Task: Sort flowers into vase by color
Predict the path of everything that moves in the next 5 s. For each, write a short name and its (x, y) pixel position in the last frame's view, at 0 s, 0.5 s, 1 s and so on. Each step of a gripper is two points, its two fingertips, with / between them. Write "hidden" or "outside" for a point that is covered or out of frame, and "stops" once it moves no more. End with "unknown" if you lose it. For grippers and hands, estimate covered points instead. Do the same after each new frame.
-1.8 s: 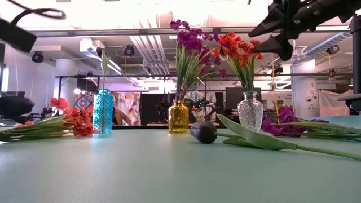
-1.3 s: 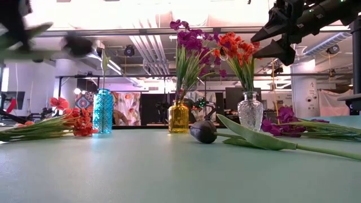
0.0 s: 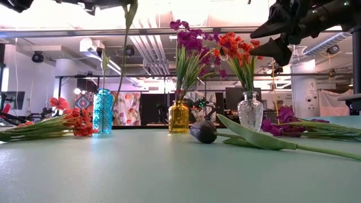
black tulip: (126, 35) (129, 30) (121, 39) (115, 33) (113, 31) (115, 37) (113, 27) (113, 37) (113, 43) (112, 48) (111, 59)
robot's left gripper: outside outside (120, 13)/(120, 13) (117, 10)/(117, 10) (118, 9)/(118, 9) (119, 13)/(119, 13) (117, 3)/(117, 3) (119, 14)/(119, 14) (120, 14)/(120, 14) (118, 25)/(118, 25) (115, 32)/(118, 32)
robot's right gripper: (251, 37)/(250, 51) (243, 38)/(242, 53) (238, 42)/(238, 56) (235, 38)/(236, 52) (235, 38)/(236, 52) (234, 41)/(235, 55) stops

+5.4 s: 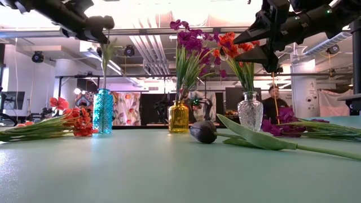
black tulip: (106, 61) (106, 60) (102, 58) (102, 66) (102, 72) (103, 77) stops
robot's left gripper: (103, 42)/(109, 43) (100, 48)/(107, 47) (93, 52)/(100, 48) (92, 47)/(100, 41) (78, 53)/(88, 45) (63, 58)/(74, 49) (76, 82)/(84, 67) (76, 91)/(82, 71) (72, 98)/(77, 80) (78, 103)/(82, 83) (93, 103)/(97, 82)
robot's right gripper: (234, 43)/(235, 57) (234, 43)/(235, 57) (234, 43)/(235, 57) (234, 43)/(235, 57) (236, 46)/(238, 63) (247, 49)/(250, 68) (256, 48)/(259, 71) (266, 67)/(272, 86) (314, 80)/(320, 90) (352, 115)/outside (336, 132)/(351, 132)

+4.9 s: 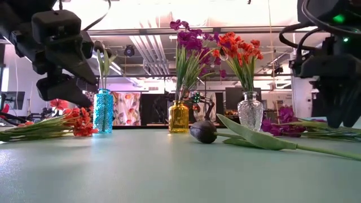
purple flower bunch: (313, 126) (310, 119) (307, 112) (291, 46) (251, 28) (227, 36) (211, 29) (188, 22) (164, 14) (157, 18) (162, 28)
robot's left gripper: (90, 104)/(94, 83) (105, 99)/(108, 77) (116, 91)/(117, 67) (127, 76)/(123, 49) (164, 4)/outside outside outside outside outside outside (159, 14)/(159, 14)
robot's right gripper: (336, 127)/(351, 127) (344, 143)/(355, 142) (342, 134)/(342, 134) (292, 56)/(291, 57) outside (194, 0)/(194, 2) outside/(193, 1) outside outside/(219, 6) (222, 16)/(221, 29) (218, 19)/(219, 32)

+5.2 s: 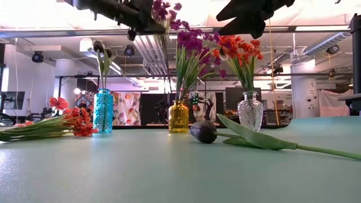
purple flower bunch: (164, 33) (168, 41) (172, 52) (173, 55) (173, 59) (174, 62) (165, 64) (161, 66) stops
robot's left gripper: (164, 30)/(164, 30) (167, 35)/(167, 35) (171, 43)/(171, 43) (175, 52)/(175, 52) (177, 55)/(177, 55) (168, 63)/(172, 58) (156, 58)/(163, 49) (154, 60)/(162, 48) (146, 45)/(152, 34) (132, 35)/(136, 17) (102, 18)/outside
robot's right gripper: (218, 20)/(219, 33) (217, 19)/(219, 32) (217, 19)/(219, 32) (217, 18)/(219, 31) (217, 18)/(219, 32) (217, 18)/(219, 32) (217, 19)/(219, 32) (217, 19)/(219, 33) (220, 24)/(222, 38) (222, 41)/(225, 56) (251, 58)/(252, 75)

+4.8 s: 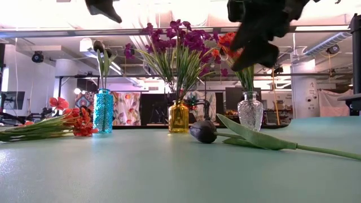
orange-red flower bunch: (51, 124) (51, 124) (51, 124) (52, 124) (57, 124) (67, 119) (93, 59) (117, 19) (134, 18) (144, 16) (149, 15)
robot's left gripper: (121, 22)/outside (67, 32)/(73, 3) (22, 100)/(40, 95) (11, 129)/(30, 135) (24, 140)/(36, 143) (33, 138)/(34, 138) (97, 78)/(97, 78) outside outside outside outside
robot's right gripper: (231, 50)/(233, 68) (282, 39)/(276, 65) (303, 23)/(293, 55) (293, 27)/(286, 56) (288, 27)/(282, 55) (283, 29)/(279, 55) (264, 47)/(264, 62) outside/(209, 8) outside outside outside

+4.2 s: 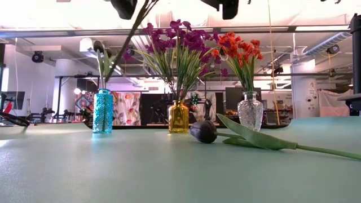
orange-red flower bunch: (141, 17) (146, 16) (151, 15) (156, 14) (160, 17) (169, 18) (188, 19) (209, 20) (225, 21) (240, 21) (254, 21)
robot's left gripper: outside outside outside outside outside (168, 9)/outside (159, 30)/(160, 15) (145, 53)/(145, 43) (121, 80)/(120, 80) (114, 87)/(116, 89) (104, 101)/(105, 101)
robot's right gripper: outside outside outside outside outside outside outside outside outside (244, 8)/(245, 9) (247, 10)/(248, 11)

